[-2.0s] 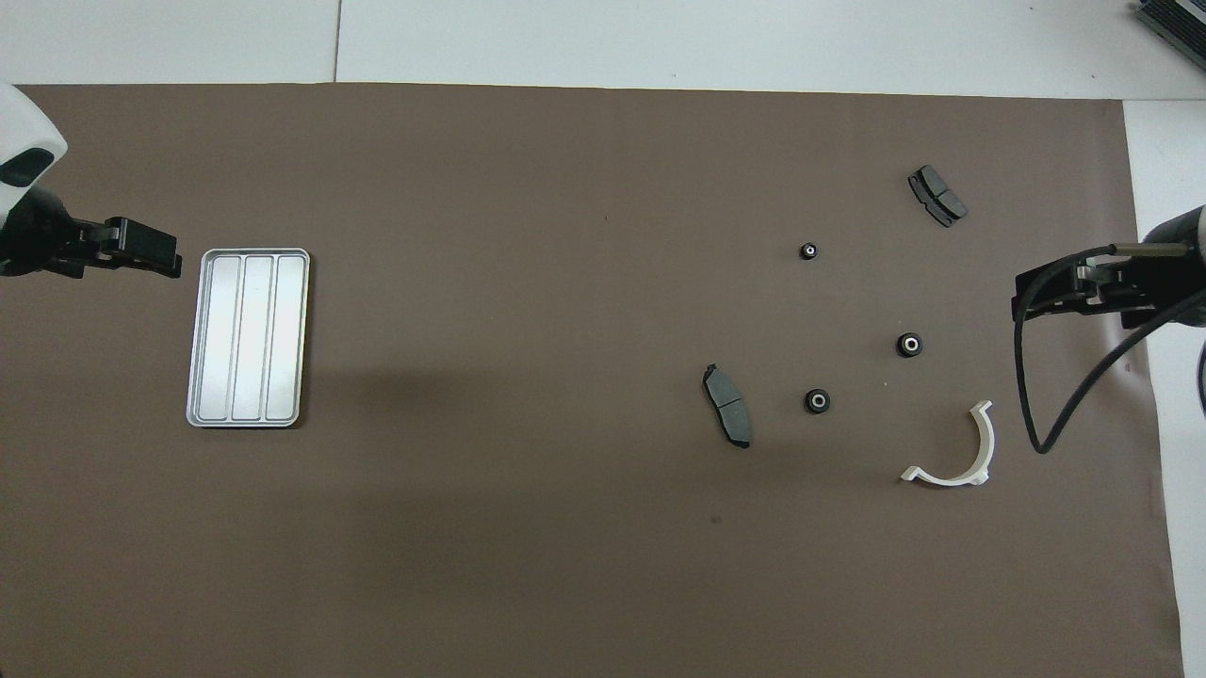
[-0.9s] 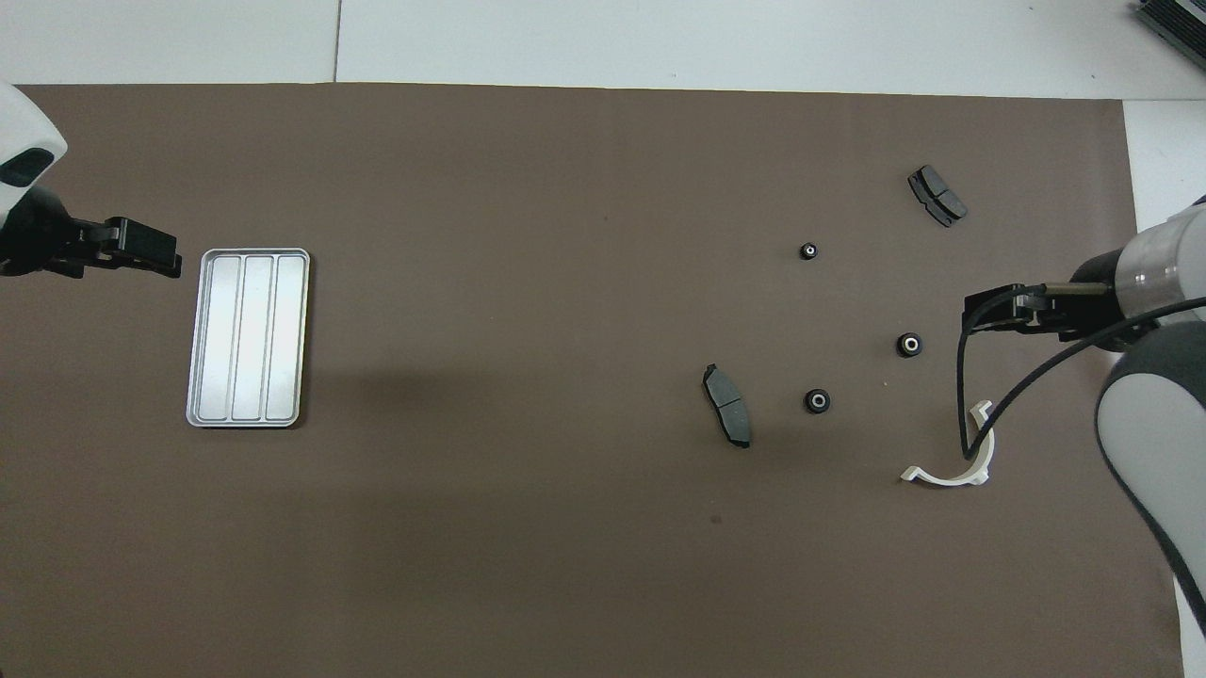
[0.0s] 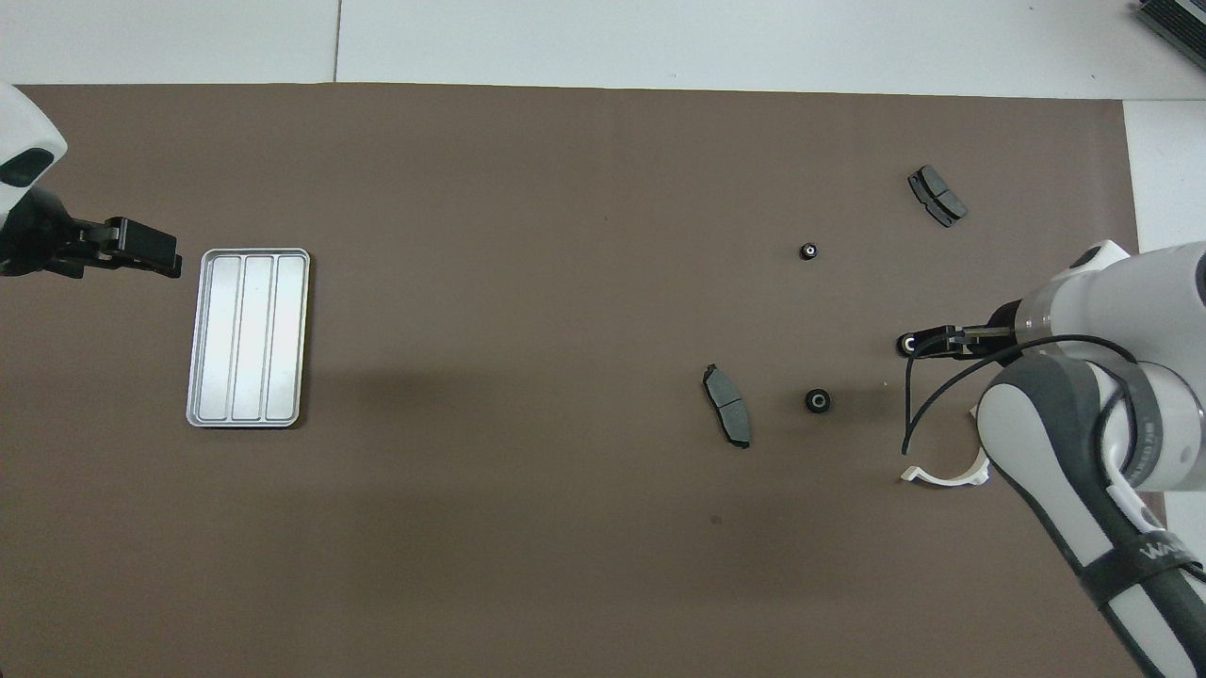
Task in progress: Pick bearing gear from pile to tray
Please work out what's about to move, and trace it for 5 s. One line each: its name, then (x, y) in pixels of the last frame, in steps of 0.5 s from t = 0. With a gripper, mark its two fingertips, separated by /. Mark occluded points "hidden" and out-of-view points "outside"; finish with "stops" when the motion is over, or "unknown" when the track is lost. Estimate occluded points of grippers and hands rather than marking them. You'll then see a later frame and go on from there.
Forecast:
robot's right gripper: (976, 342)/(907, 340) (950, 334)/(892, 334) (941, 339)/(888, 340) (929, 349)/(890, 349) (930, 341)/(894, 341) (925, 341)/(901, 341) (907, 329)/(883, 329) (784, 317)/(759, 315) (672, 321)/(647, 317) (596, 337)/(572, 333) (603, 343)/(562, 336)

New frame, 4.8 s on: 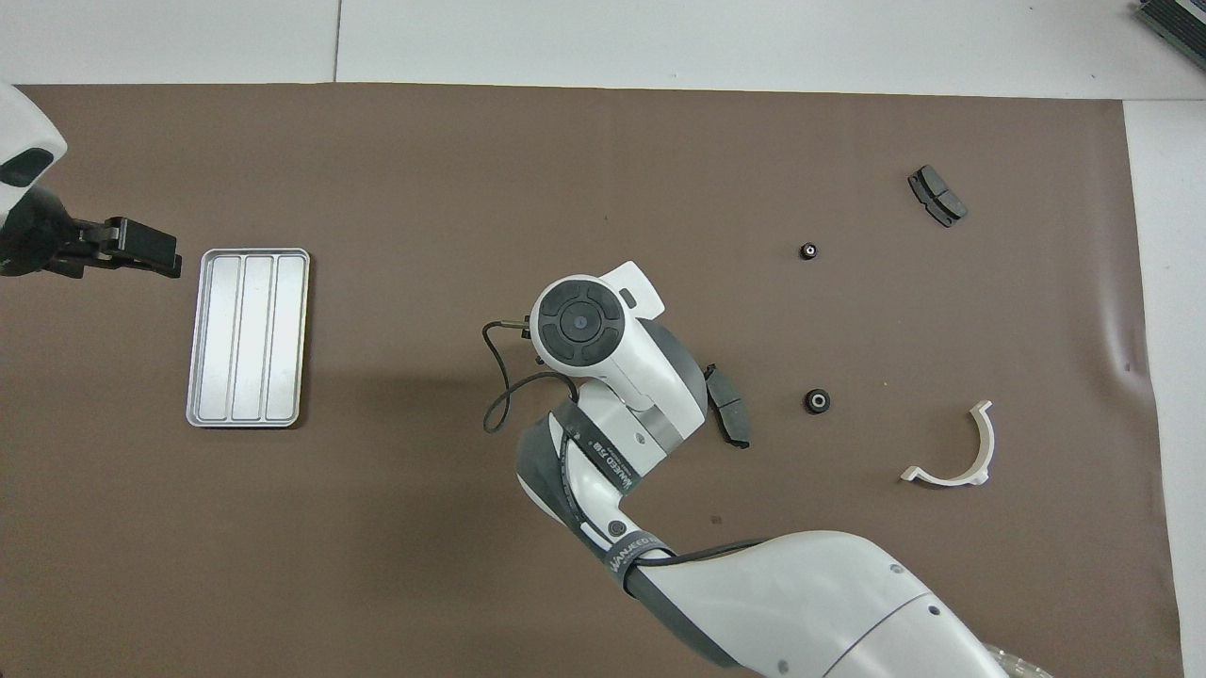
robot's left gripper: (168, 264)/(74, 265) (168, 264)/(74, 265) (168, 264)/(74, 265) (171, 264)/(77, 264) (319, 253)/(228, 249) (543, 293)/(461, 296) (613, 289)/(545, 295) (608, 312)/(543, 318) (610, 335)/(550, 338) (601, 344)/(562, 345) (591, 344)/(567, 343)
robot's right gripper: (593, 341)/(569, 337) (628, 329)/(565, 316) (736, 302)/(670, 290) (839, 341)/(770, 336) (851, 372)/(785, 370) (844, 393)/(784, 393) (837, 398)/(791, 398) (834, 400)/(794, 400) (826, 400)/(803, 400) (827, 383)/(803, 383) (828, 373)/(803, 373)

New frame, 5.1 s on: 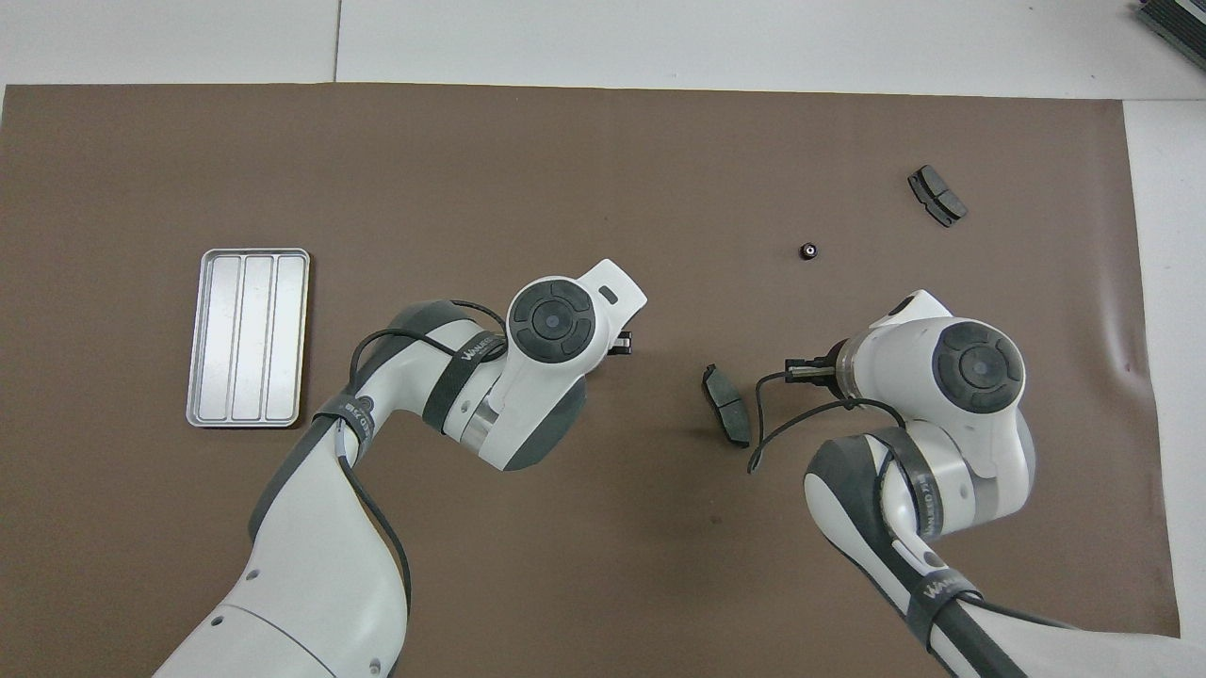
robot's left gripper: (590, 343)/(566, 343) (528, 282)/(503, 283) (330, 244)/(305, 241) (249, 290)/(226, 284) (269, 289)/(217, 275) (396, 259)/(329, 259) (544, 243)/(475, 254) (589, 279)/(527, 284) (604, 338)/(550, 339) (597, 346)/(550, 346) (592, 348)/(553, 348)
robot's right gripper: (828, 371)/(803, 371) (794, 350)/(769, 350) (687, 343)/(662, 341) (608, 335)/(583, 330) (584, 352)/(560, 348) (598, 352)/(558, 344) (694, 285)/(627, 273) (811, 247)/(744, 247) (838, 240)/(778, 245) (828, 246)/(789, 249) (815, 246)/(800, 247)

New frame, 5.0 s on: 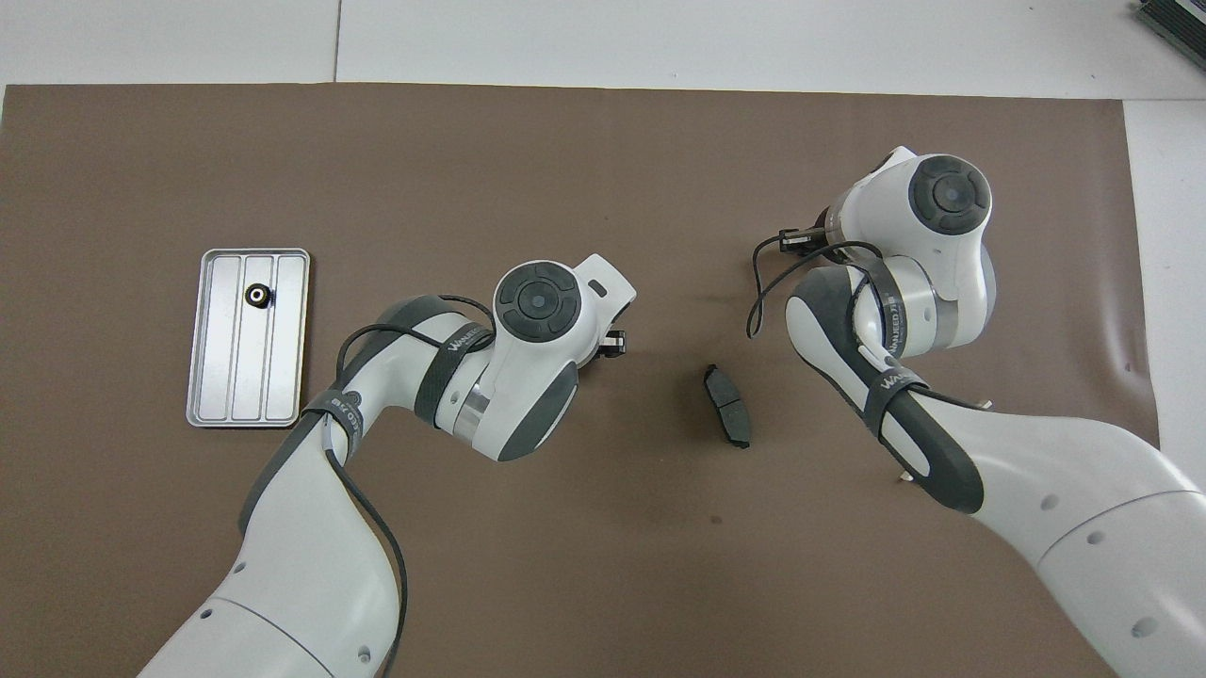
black bearing gear: hidden hidden hidden hidden (230, 320) (243, 345) hidden (249, 356) stops
robot's left gripper: (591, 348)/(553, 348) (584, 349)/(560, 349) (529, 287)/(503, 290) (346, 251)/(320, 250) (238, 313)/(214, 307) (258, 348)/(217, 336) (406, 289)/(342, 286) (595, 309)/(532, 313) (609, 328)/(556, 331) (605, 346)/(562, 347) (603, 355)/(567, 356)
robot's right gripper: (815, 246)/(800, 247) (817, 243)/(800, 244) (741, 265)/(724, 265) (616, 309)/(599, 308) (591, 340)/(570, 340) (627, 316)/(560, 314) (782, 239)/(709, 217) (959, 242)/(874, 217) (1068, 280)/(969, 264) (1084, 317)/(982, 306) (1088, 323)/(986, 316)

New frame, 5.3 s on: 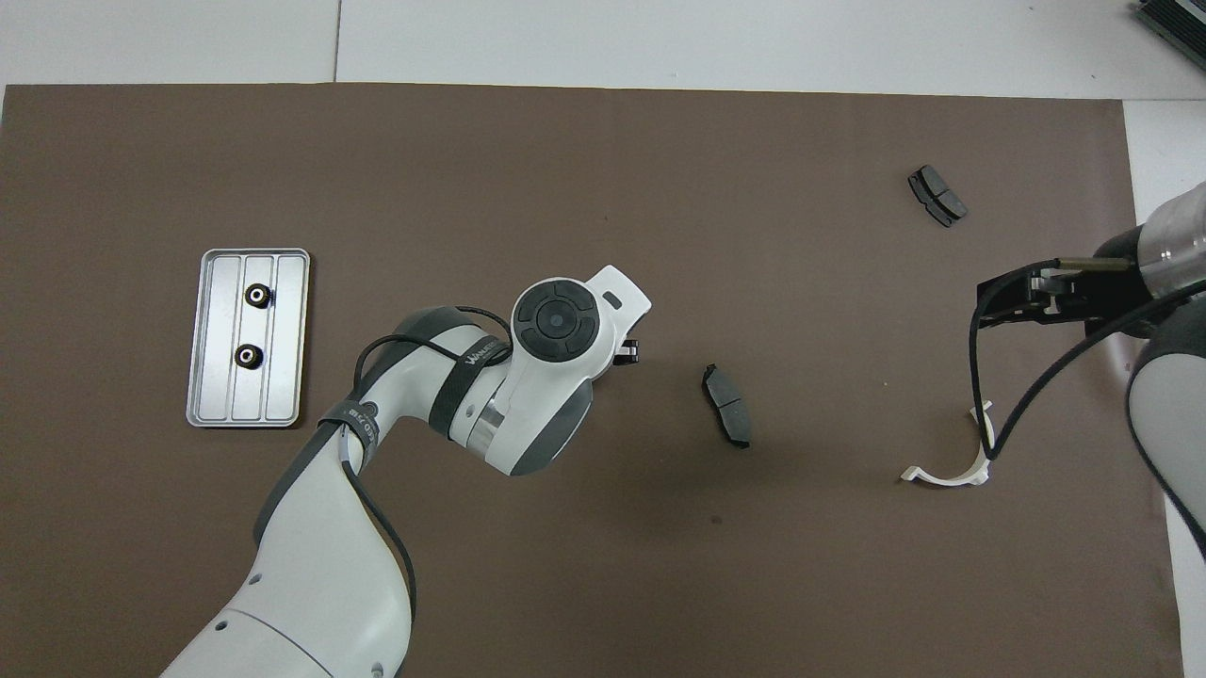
robot's left gripper: (600, 355)/(570, 356) (593, 356)/(574, 356) (591, 355)/(577, 355) (571, 320)/(557, 321) (395, 247)/(381, 248) (232, 298)/(219, 296) (217, 347)/(202, 344) (210, 358)/(190, 353) (235, 300)/(182, 291) (141, 274)/(48, 259) (66, 252)/outside

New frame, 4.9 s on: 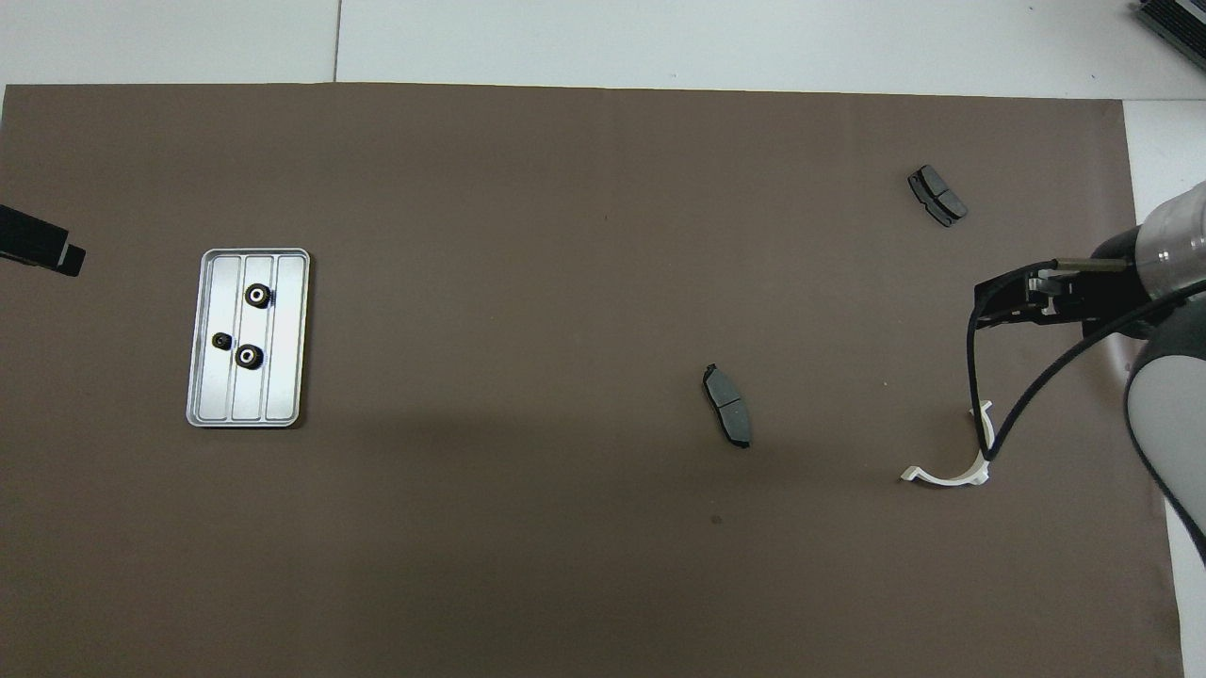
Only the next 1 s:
robot's left gripper: (66, 261)/outside (100, 265)/outside (123, 289)/(17, 282)

